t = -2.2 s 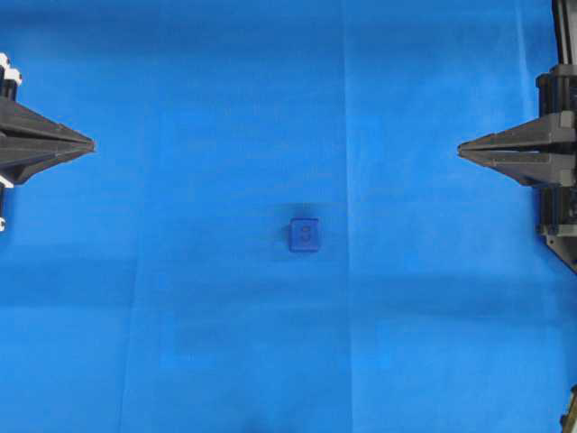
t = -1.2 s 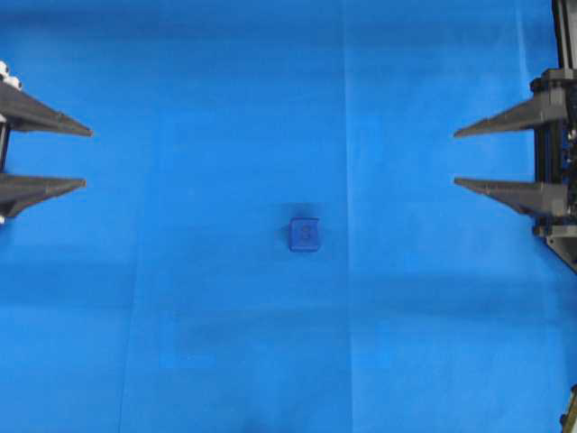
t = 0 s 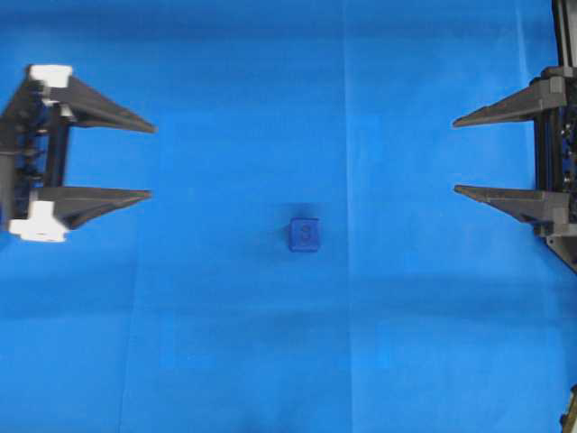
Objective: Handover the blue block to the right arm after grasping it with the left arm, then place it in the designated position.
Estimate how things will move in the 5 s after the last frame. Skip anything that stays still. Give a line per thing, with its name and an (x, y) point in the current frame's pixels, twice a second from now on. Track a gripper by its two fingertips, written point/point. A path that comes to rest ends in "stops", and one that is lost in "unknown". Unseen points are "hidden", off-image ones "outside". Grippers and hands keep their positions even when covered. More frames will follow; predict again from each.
left gripper: (155, 129)/(151, 194) (283, 132)/(283, 196) (348, 136)/(349, 198) (346, 139)/(347, 198) (335, 153)/(336, 215) (326, 157)/(327, 216) (326, 157)/(327, 216) (326, 157)/(328, 216) (325, 162)/(328, 220) (320, 181)/(323, 234) (311, 202)/(315, 249)
right gripper: (453, 124)/(453, 189) (451, 124)/(452, 189) (451, 123)/(452, 188) (450, 124)/(451, 189) (449, 126)/(450, 190) (448, 127)/(450, 190) (448, 127)/(450, 190) (448, 127)/(450, 190) (448, 127)/(450, 190) (446, 129)/(447, 191) (442, 131)/(443, 193)

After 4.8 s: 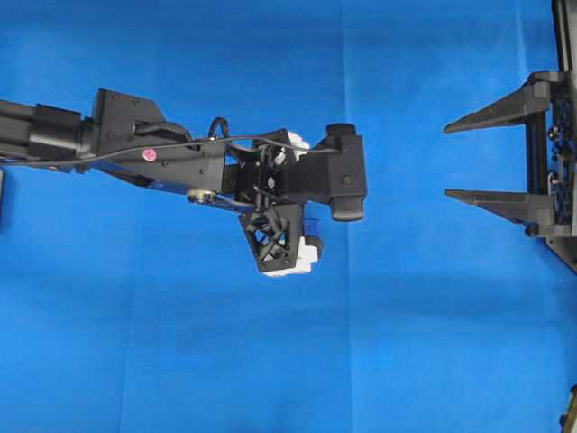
blue block: (305, 235) (305, 235) (305, 235) (303, 233) (303, 233) (309, 218) (314, 196) (316, 183) stops
left gripper: (315, 197)/(319, 245) (307, 209)/(309, 254) (306, 212)/(308, 255) (304, 216)/(305, 249) (304, 217)/(305, 248) (310, 201)/(313, 235) (316, 177)/(320, 216) (319, 161)/(322, 204) stops

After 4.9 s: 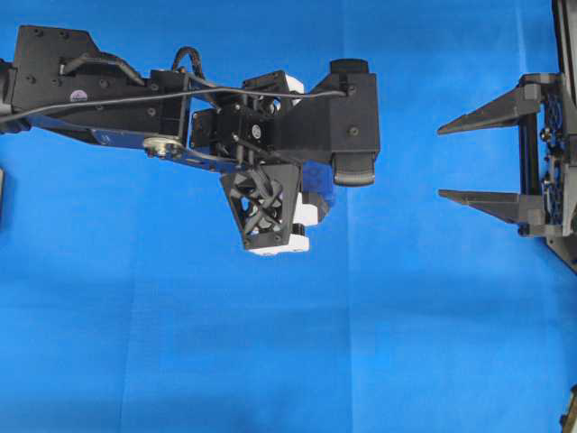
blue block: (316, 180) (309, 176) (291, 168) (267, 163) (254, 161) stops
left gripper: (320, 159)/(324, 202) (318, 154)/(324, 202) (309, 148)/(311, 198) (290, 144)/(289, 194) (279, 142)/(277, 192) stops
right gripper: (437, 132)/(438, 192) (437, 132)/(438, 192) (437, 132)/(438, 192) (438, 131)/(439, 192) (438, 130)/(439, 192) (440, 130)/(439, 187) (443, 130)/(439, 176) (447, 131)/(439, 166) (449, 132)/(439, 163) stops

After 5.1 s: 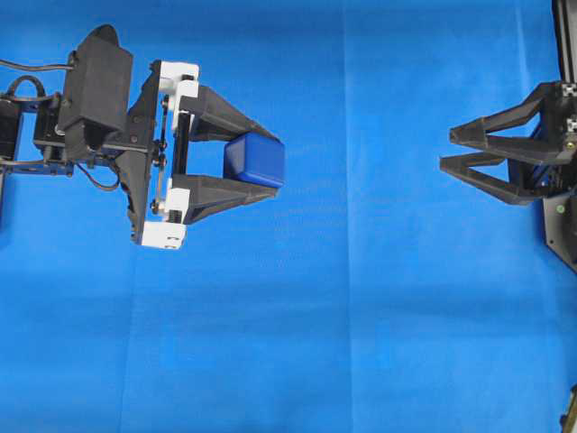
blue block: (254, 161) (254, 161) (254, 161) (254, 161) (254, 161) (254, 161) (254, 159) (254, 158) (254, 162) (283, 161) (335, 151)
left gripper: (279, 142)/(277, 192) (279, 142)/(277, 192) (279, 142)/(277, 192) (279, 142)/(277, 192) (279, 142)/(277, 192) (279, 142)/(277, 192) (279, 140)/(276, 191) (279, 138)/(276, 190) (278, 131)/(277, 196) (269, 132)/(266, 198) (246, 131)/(243, 196)
right gripper: (450, 135)/(440, 163) (418, 143)/(413, 170) (386, 150)/(386, 177) (303, 152)/(312, 179) (230, 147)/(257, 177) (226, 148)/(252, 176) (225, 147)/(252, 175) (225, 145)/(252, 173) (225, 142)/(252, 173) (254, 140)/(281, 172) (309, 128)/(332, 165)

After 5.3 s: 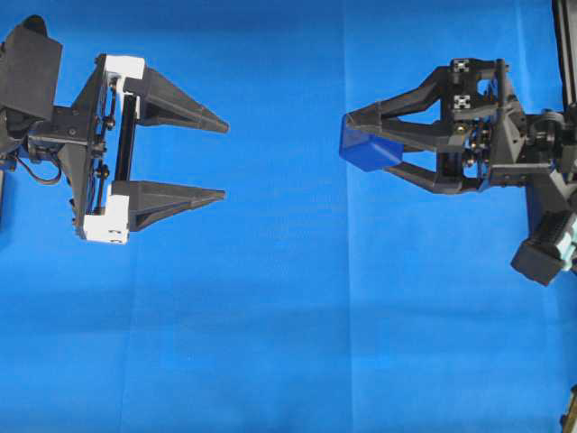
blue block: (371, 143) (374, 144) (378, 145) (380, 145) (380, 144) (381, 142) (381, 142) (386, 150) (408, 168) (399, 175) (354, 204)
right gripper: (346, 119)/(367, 160) (351, 118)/(364, 168) (356, 117)/(362, 176) (359, 116)/(361, 181) (361, 115)/(362, 179) (362, 113)/(362, 176) (362, 113)/(362, 176) (367, 123)/(367, 184) (393, 141)/(389, 197) (385, 149)/(381, 204) (343, 179)/(341, 231)

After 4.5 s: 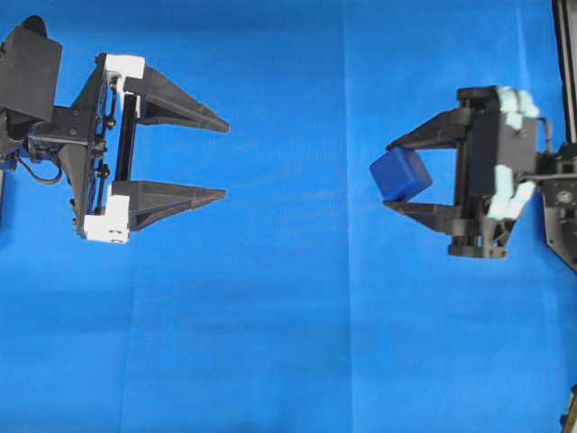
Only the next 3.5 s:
blue block: (400, 174) (355, 203) (321, 228) (299, 230) (294, 232) (290, 234) hidden (317, 229)
right gripper: (386, 148)/(382, 204) (344, 179)/(342, 230) (313, 205)/(312, 252) (293, 207)/(291, 253) (289, 209)/(287, 255) (286, 211)/(284, 257) (286, 207)/(287, 258) (284, 203)/(287, 256)

